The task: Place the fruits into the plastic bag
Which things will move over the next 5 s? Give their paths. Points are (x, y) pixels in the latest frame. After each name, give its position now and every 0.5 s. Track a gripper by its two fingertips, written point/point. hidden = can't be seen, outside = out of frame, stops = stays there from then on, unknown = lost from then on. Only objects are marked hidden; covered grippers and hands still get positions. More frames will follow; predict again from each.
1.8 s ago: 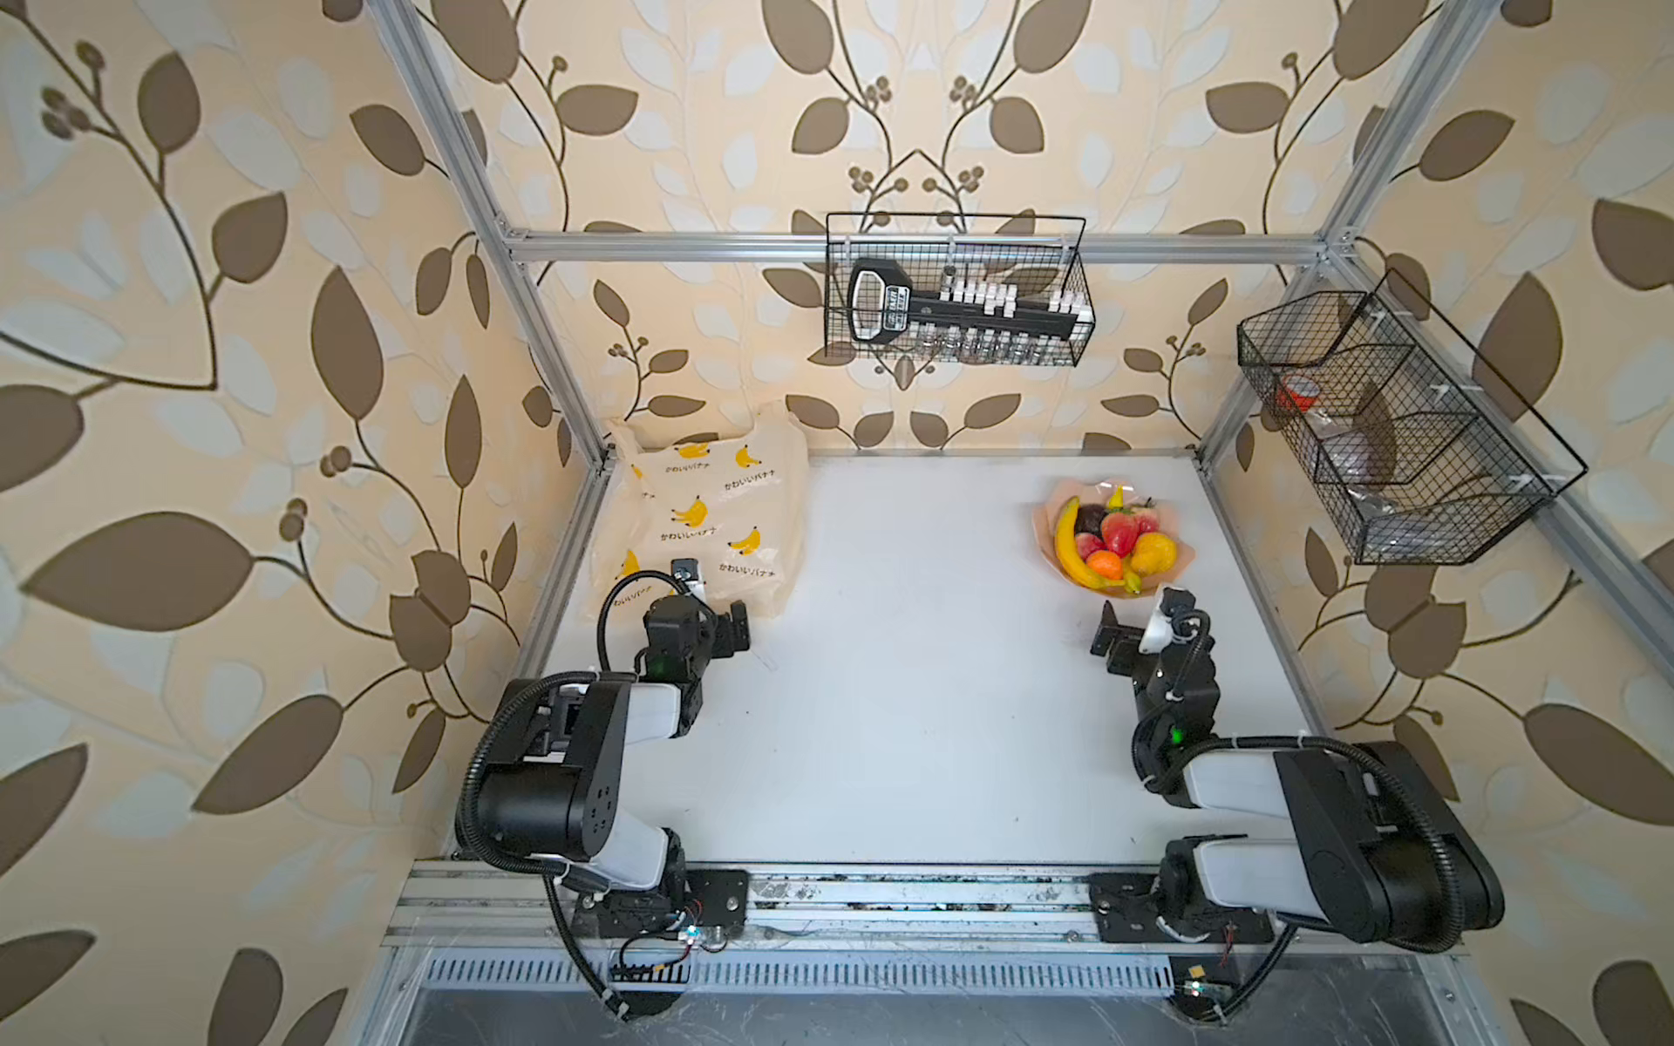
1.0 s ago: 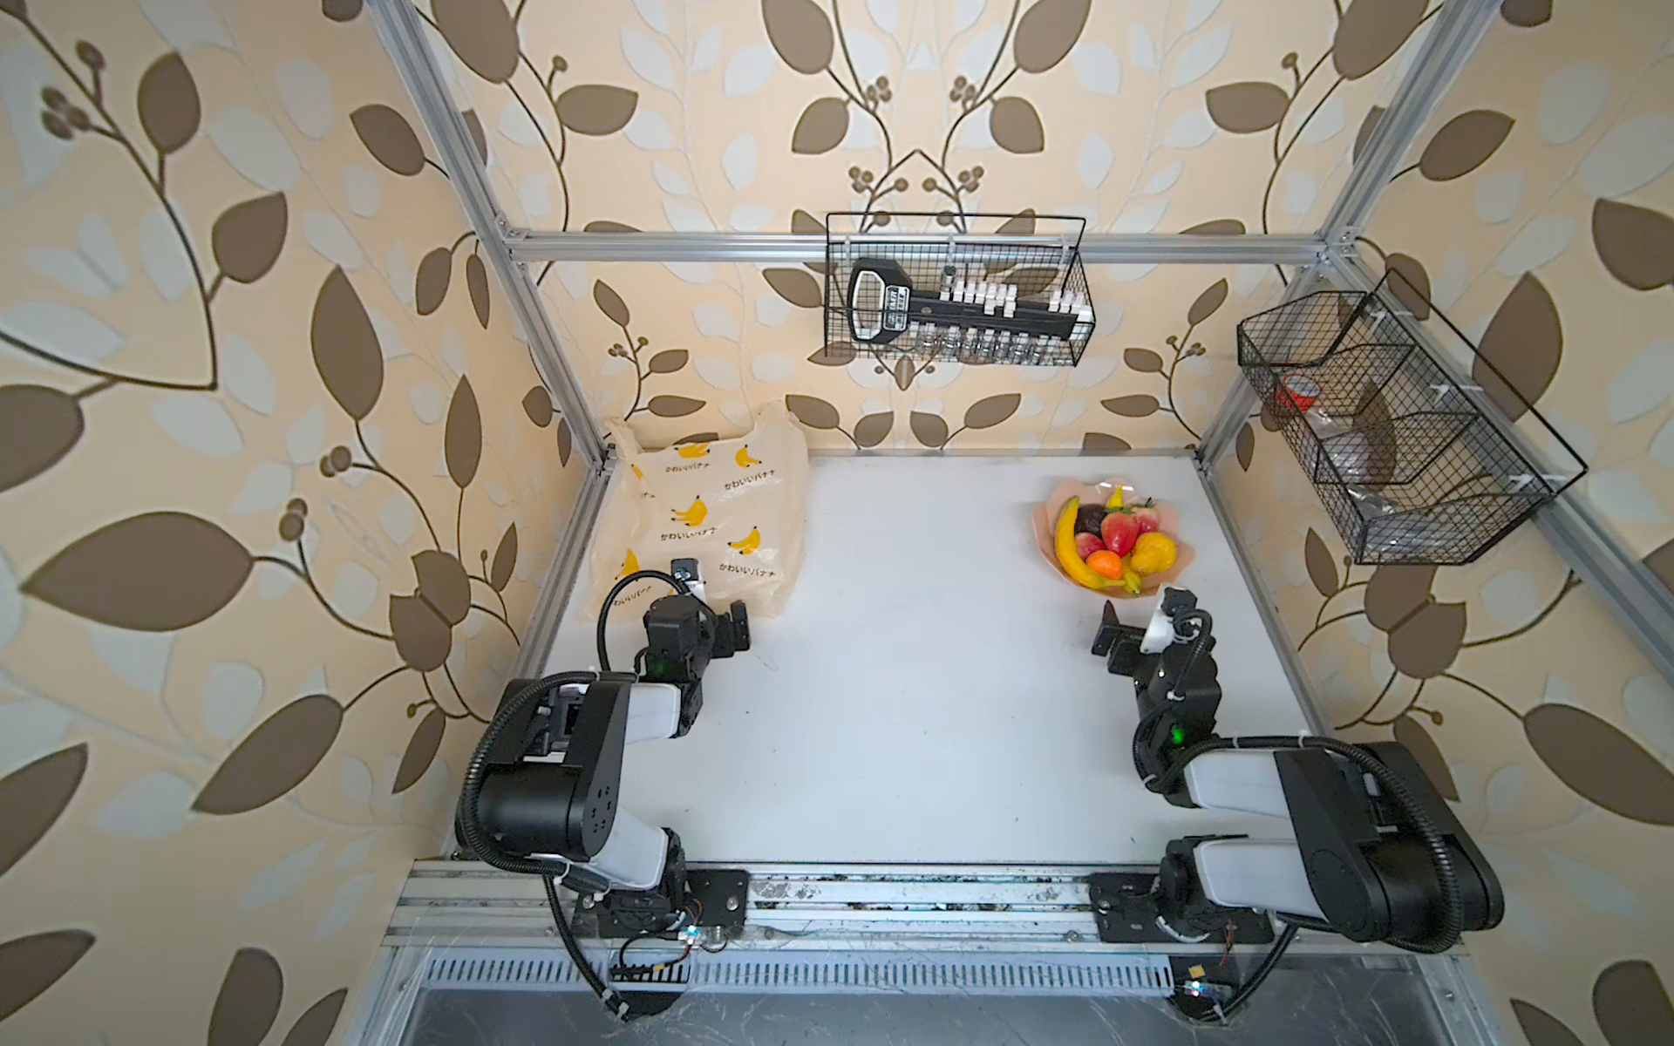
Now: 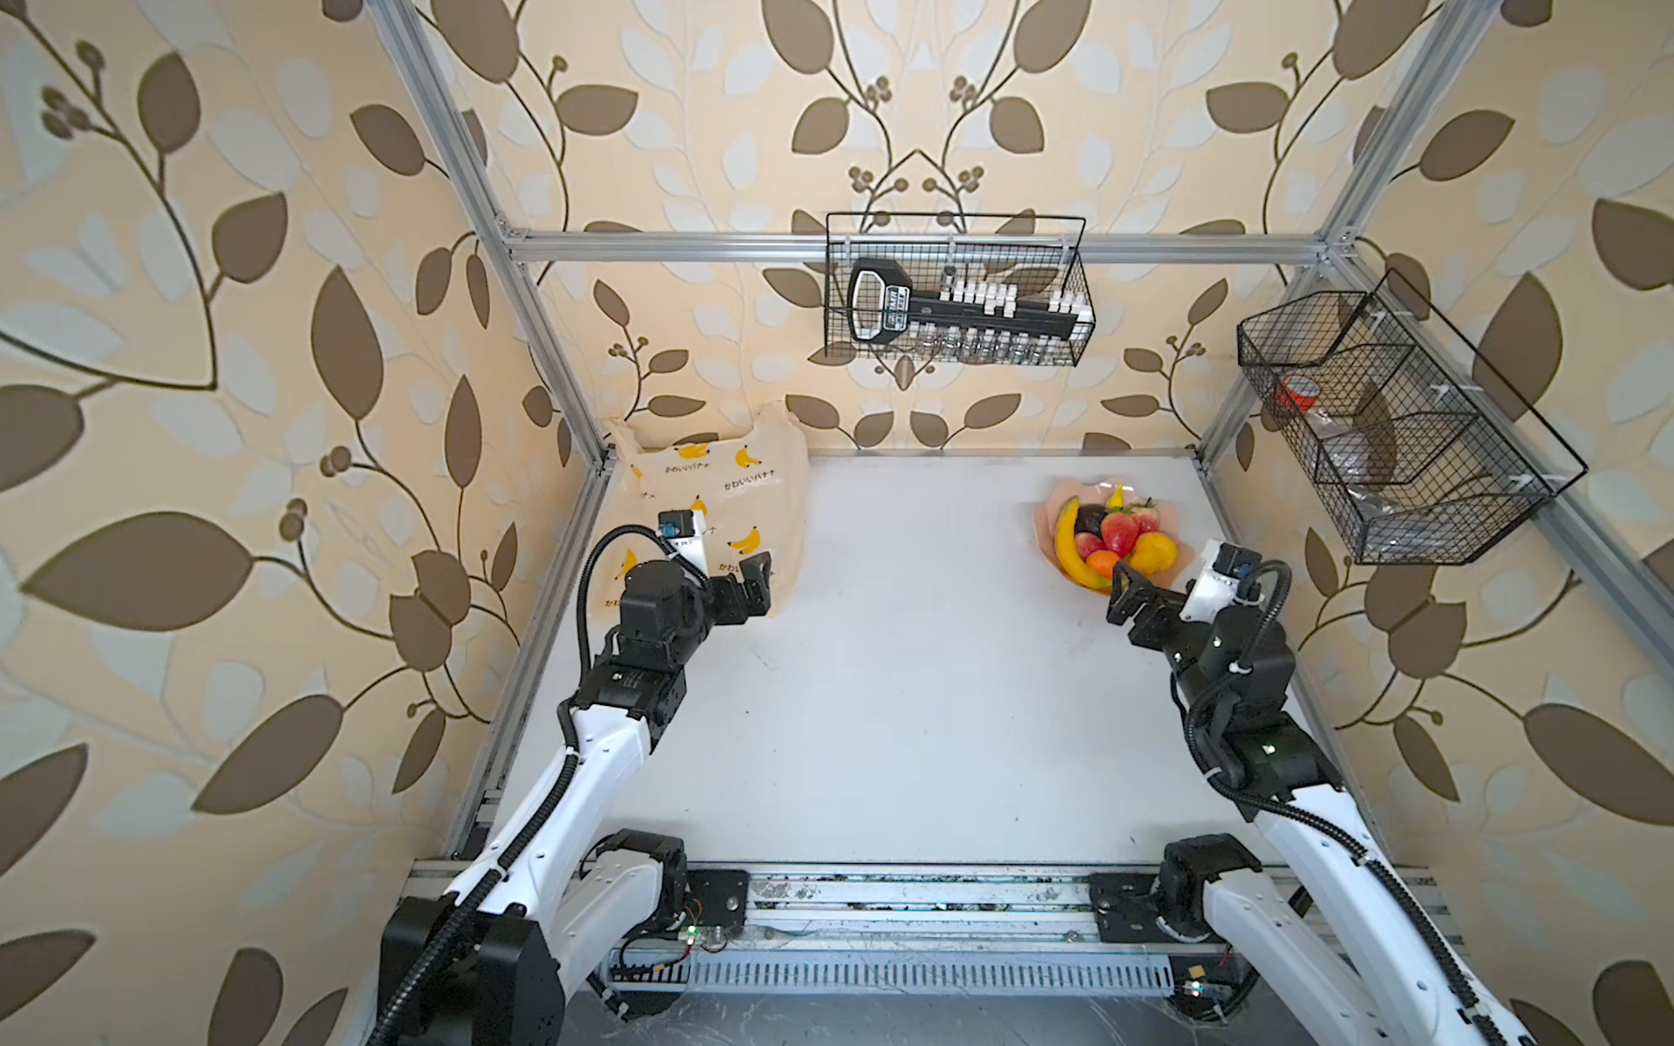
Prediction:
plastic bag with banana print: (706, 523) (706, 523) (706, 523) (706, 523) (720, 531) (774, 560) (829, 597) (840, 625) stops
robot's left gripper: (702, 561)/(765, 556) (733, 596)/(786, 566) (737, 597)/(796, 573) (746, 568)/(804, 572) (766, 578)/(771, 580) (825, 635)/(827, 636) (835, 708)/(836, 710) (817, 731)/(818, 734) stops
robot's right gripper: (1117, 567)/(1184, 584) (1105, 574)/(1162, 600) (1122, 576)/(1163, 619) (1111, 575)/(1148, 616) (1108, 569)/(1143, 610) (1064, 562)/(1102, 595) (1018, 550)/(1057, 563) (975, 584)/(1011, 591) (952, 534)/(986, 533) (910, 550)/(941, 544) (912, 604)/(928, 601)

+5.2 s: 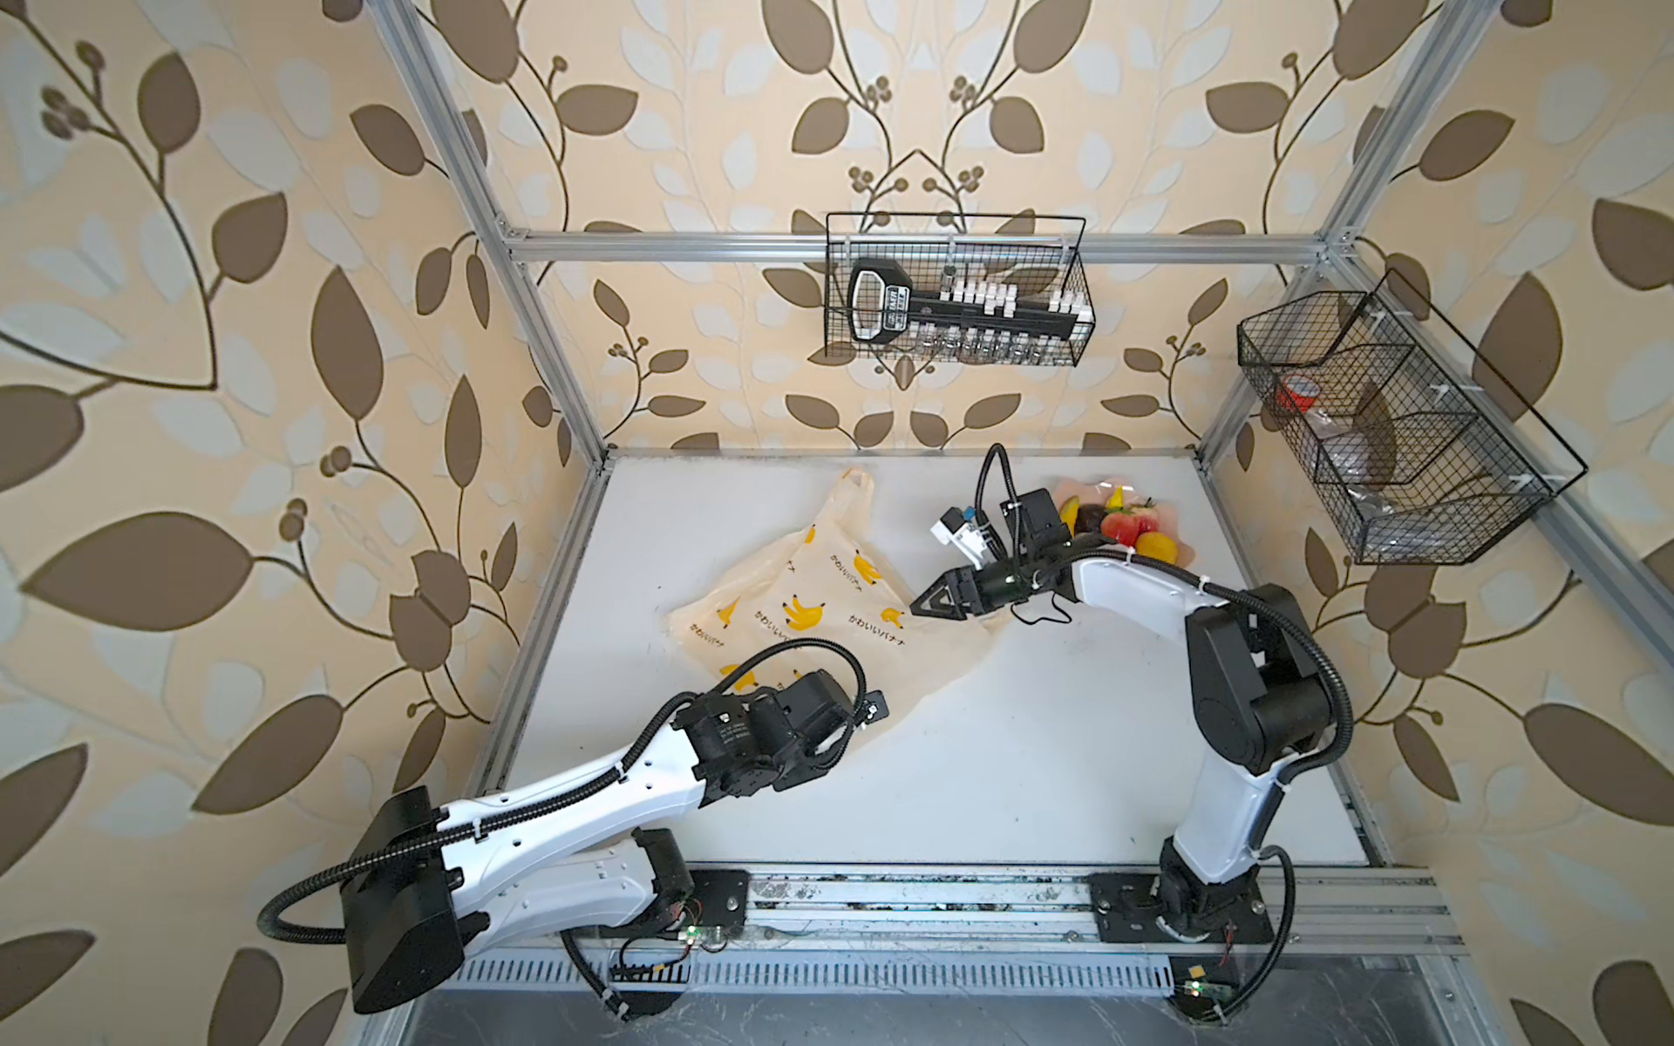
plastic bag with banana print: (829, 620) (795, 620) (782, 635) (790, 641) (788, 638) (781, 629) (779, 628) (777, 626) (782, 622) (799, 624) (815, 628)
robot's left gripper: (806, 723)/(806, 725) (738, 703)/(745, 728) (674, 643)/(717, 700) (699, 570)/(774, 592) (756, 604)/(822, 642) (788, 617)/(830, 664) (775, 627)/(811, 671) (779, 637)/(784, 642) (765, 612)/(767, 614) (790, 588)/(793, 589) (822, 612)/(824, 611)
robot's right gripper: (913, 607)/(931, 603) (948, 557)/(982, 557) (882, 682)/(907, 672) (842, 719)/(869, 696) (930, 675)/(971, 655) (999, 652)/(1040, 645) (1008, 651)/(1048, 647) (1014, 652)/(1053, 648) (1014, 654)/(1056, 657) (1029, 615)/(1080, 637) (1052, 554)/(1098, 581)

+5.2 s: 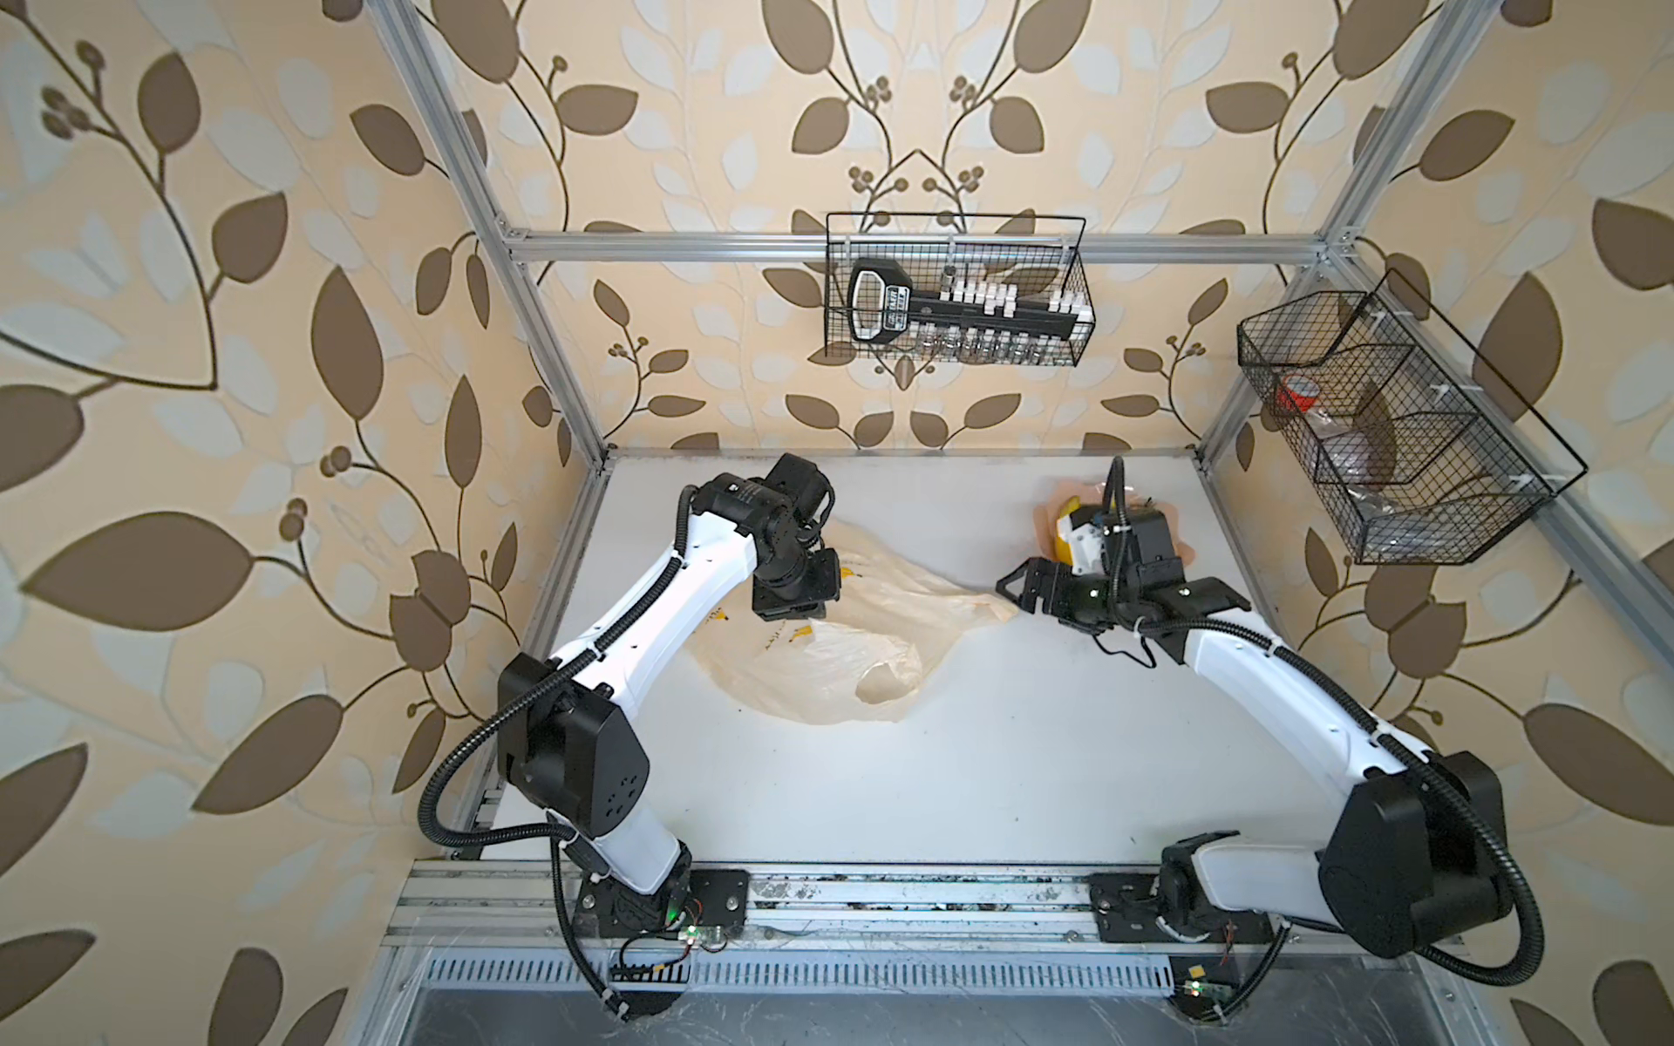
robot's left gripper: (820, 613)/(823, 613) (820, 616)/(823, 616) (826, 618)/(828, 617) (825, 626)/(827, 625) (851, 619)/(853, 618) stops
robot's right gripper: (999, 587)/(1042, 604) (977, 630)/(1030, 629) (981, 607)/(1016, 597) (956, 512)/(963, 510) (935, 523)/(966, 523) (985, 519)/(1026, 529) (1075, 545)/(1120, 572) (1139, 546)/(1192, 575) (1135, 531)/(1187, 558) (1132, 542)/(1181, 565) (1135, 547)/(1169, 561)

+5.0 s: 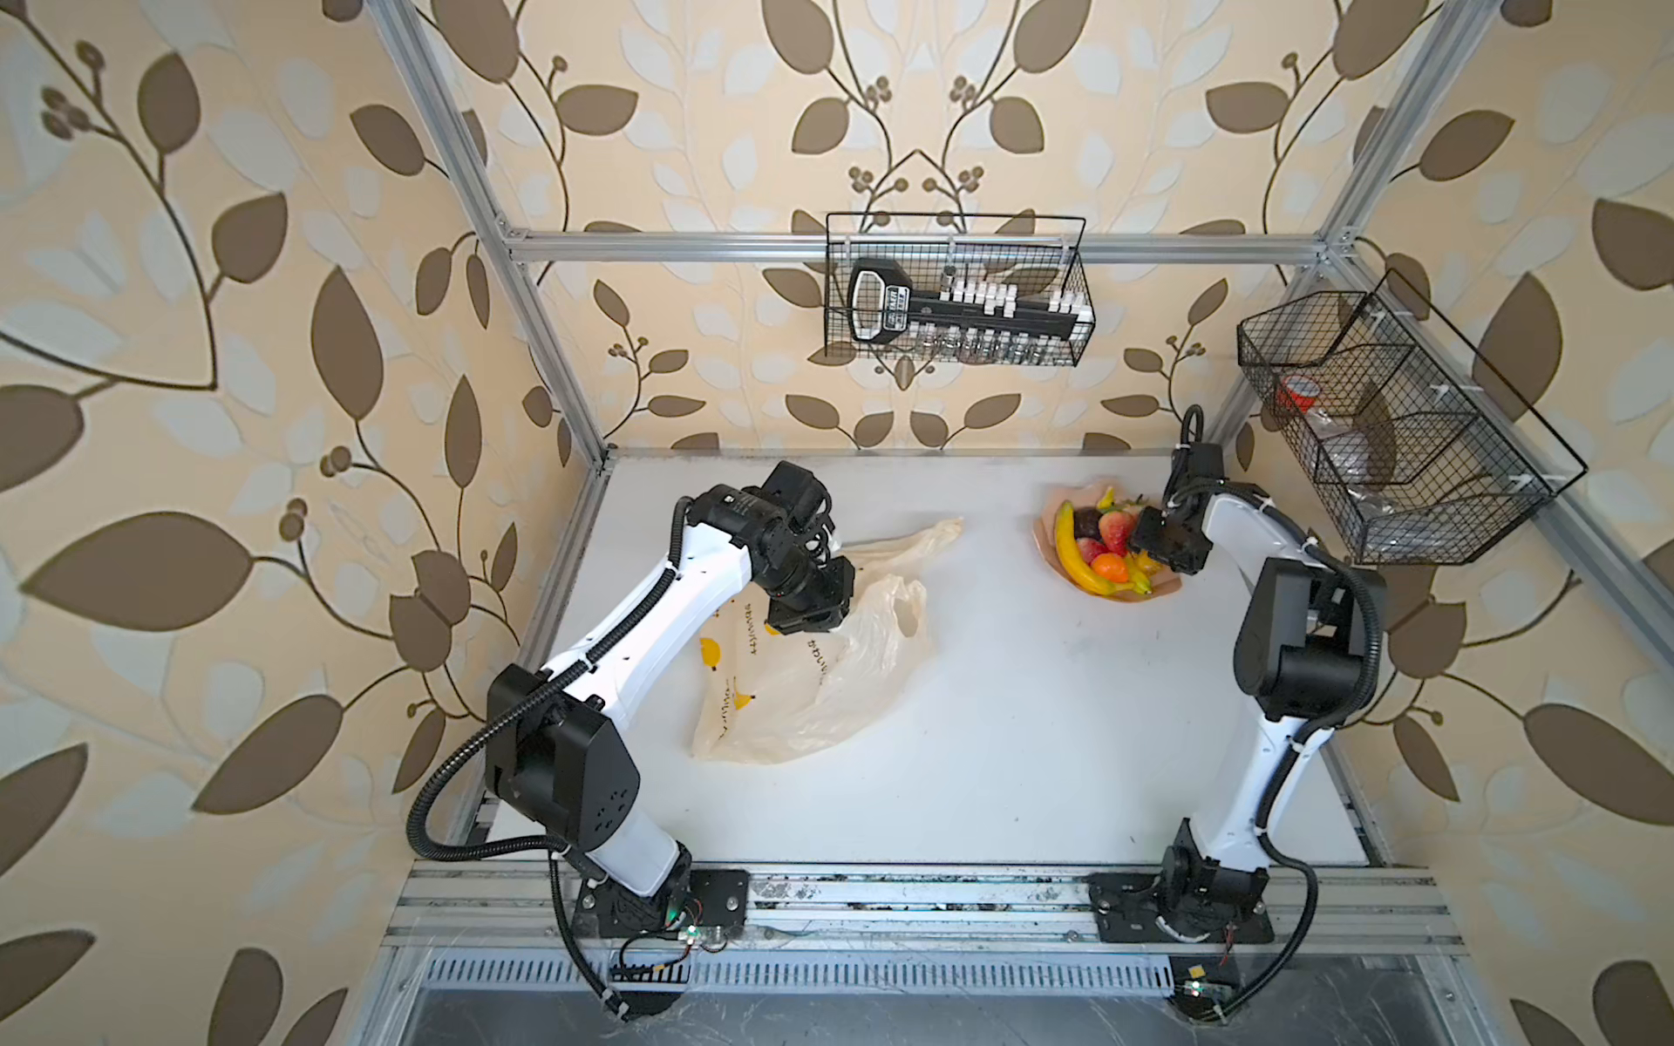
yellow mango: (1148, 557) (1150, 556) (1152, 552) (1160, 535) (1133, 547) (1095, 569) (1041, 575) (954, 588) (905, 604) hidden hidden
robot's right gripper: (1135, 547)/(1169, 561) (1118, 550)/(1148, 560) (1139, 543)/(1168, 555) (1150, 520)/(1180, 533) (1112, 533)/(1136, 549) (1087, 563)/(1102, 581) (1039, 560)/(1050, 579) (945, 580)/(955, 597) (871, 607)/(882, 622) (816, 627)/(828, 642) (786, 643)/(799, 659)

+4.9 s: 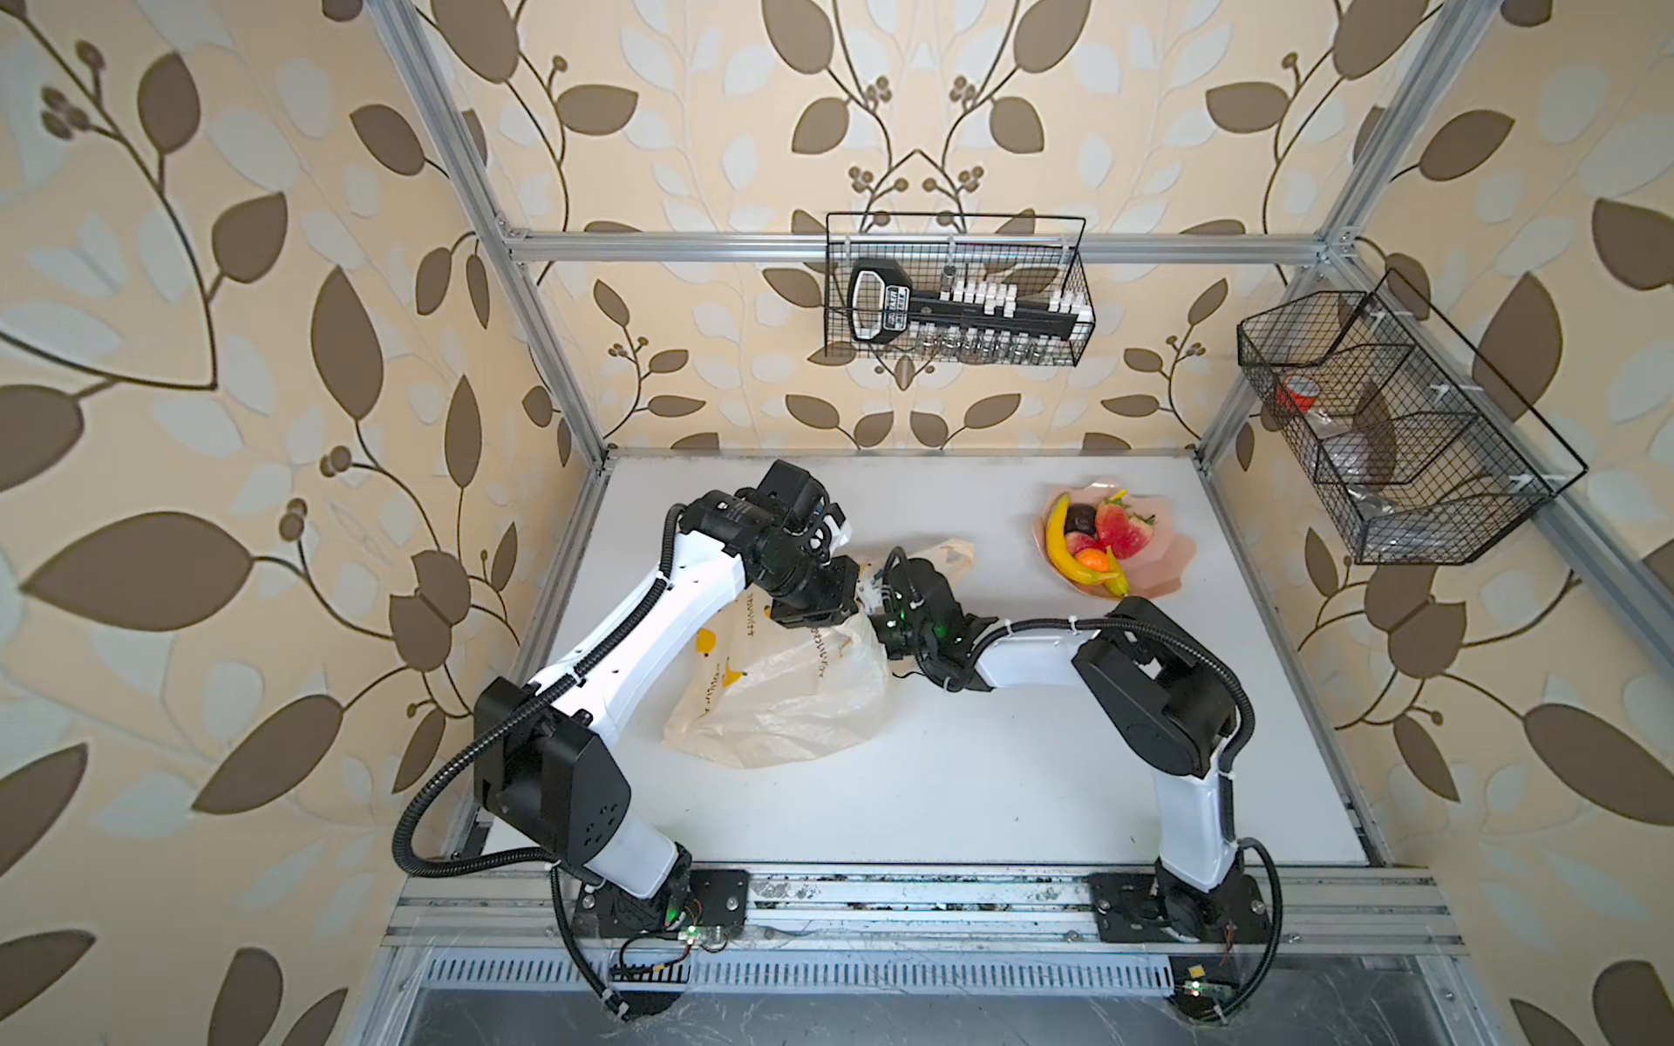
plastic bag with banana print: (790, 659) (782, 667) (782, 667) (814, 666) (828, 665) (819, 667) stops
robot's left gripper: (858, 621)/(860, 621) (855, 631)/(858, 631) (849, 639)/(851, 639) (860, 632)/(862, 632) (841, 653)/(843, 652) stops
robot's right gripper: (792, 638)/(805, 654) (780, 650)/(796, 673) (791, 646)/(815, 677) (820, 632)/(851, 661) (871, 605)/(905, 633) (909, 582)/(946, 610) (971, 575)/(1021, 595) (1031, 560)/(1091, 575) (1116, 557)/(1177, 587) (1109, 551)/(1165, 575) (1065, 526)/(1107, 535)

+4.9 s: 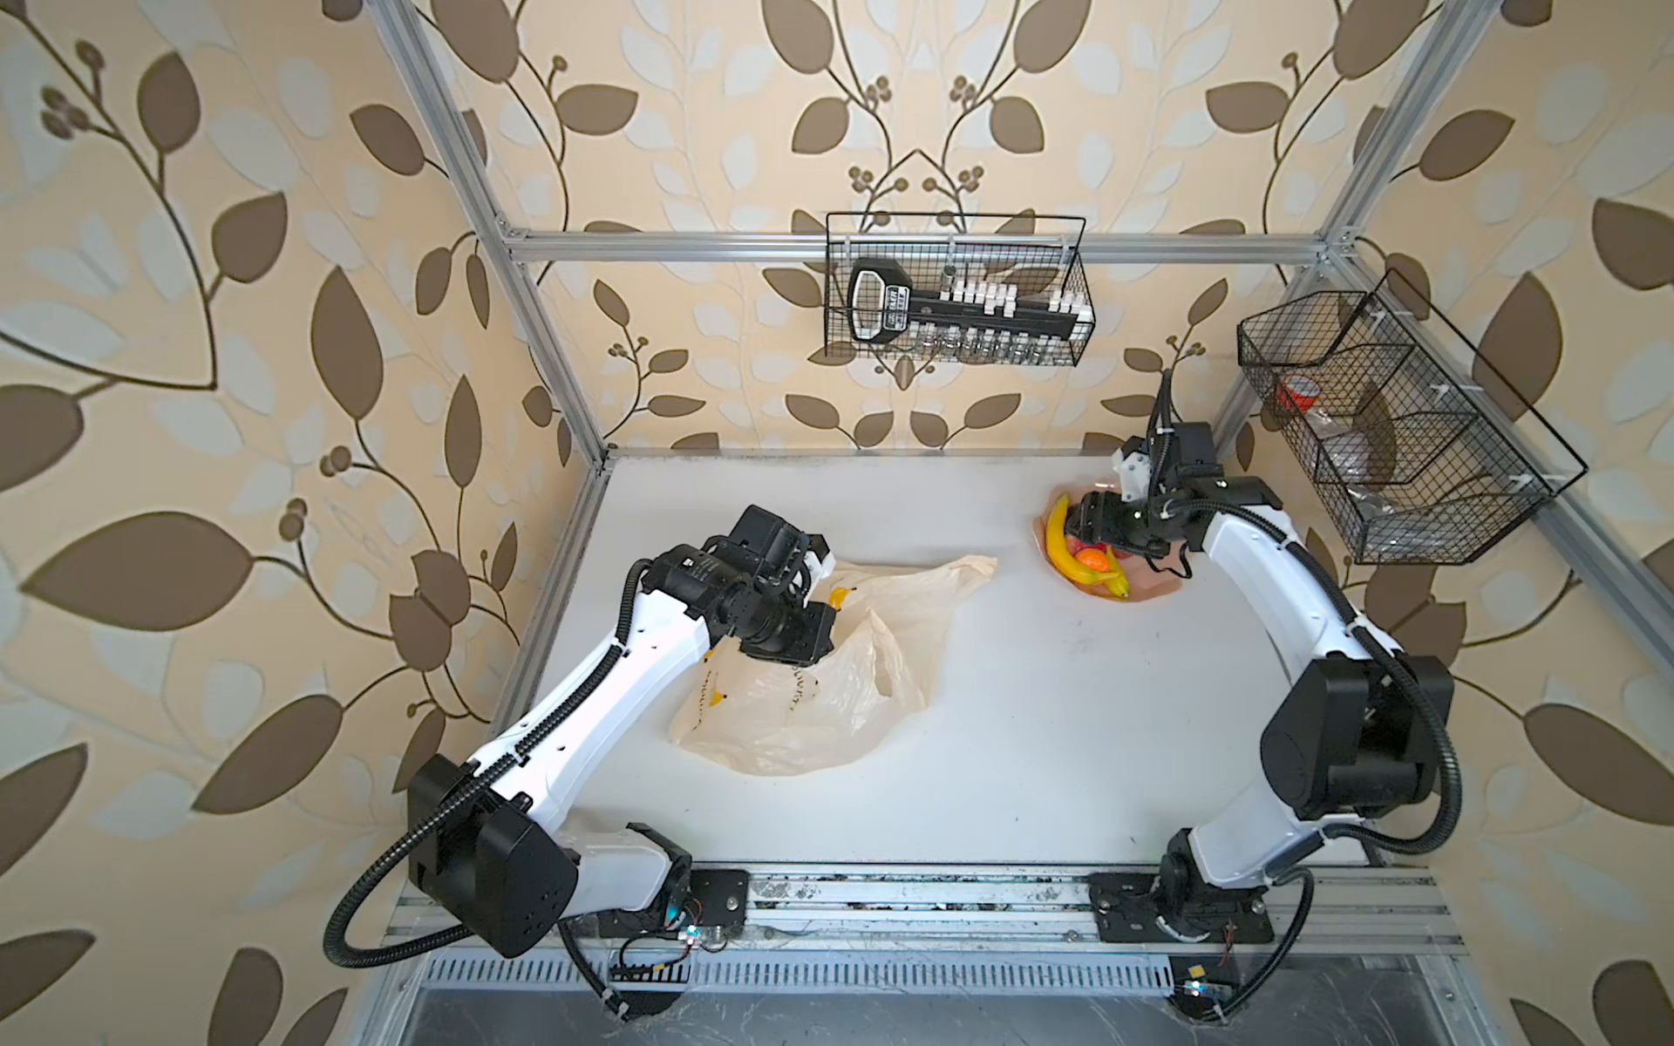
yellow banana: (1062, 552) (1062, 552) (1062, 552) (1063, 553) (1066, 538) (1068, 511) (1066, 494) (1062, 528) (1045, 582) (1028, 588) (984, 594)
robot's right gripper: (1069, 527)/(1112, 538) (1055, 532)/(1092, 537) (1046, 546)/(1076, 547) (1047, 554)/(1069, 553) (1050, 555)/(1065, 555) (1052, 524)/(1066, 525) (1050, 488)/(1064, 491) (1050, 521)/(1062, 525) (1027, 586)/(1039, 592) (1011, 584)/(1022, 590) (968, 592)/(978, 598)

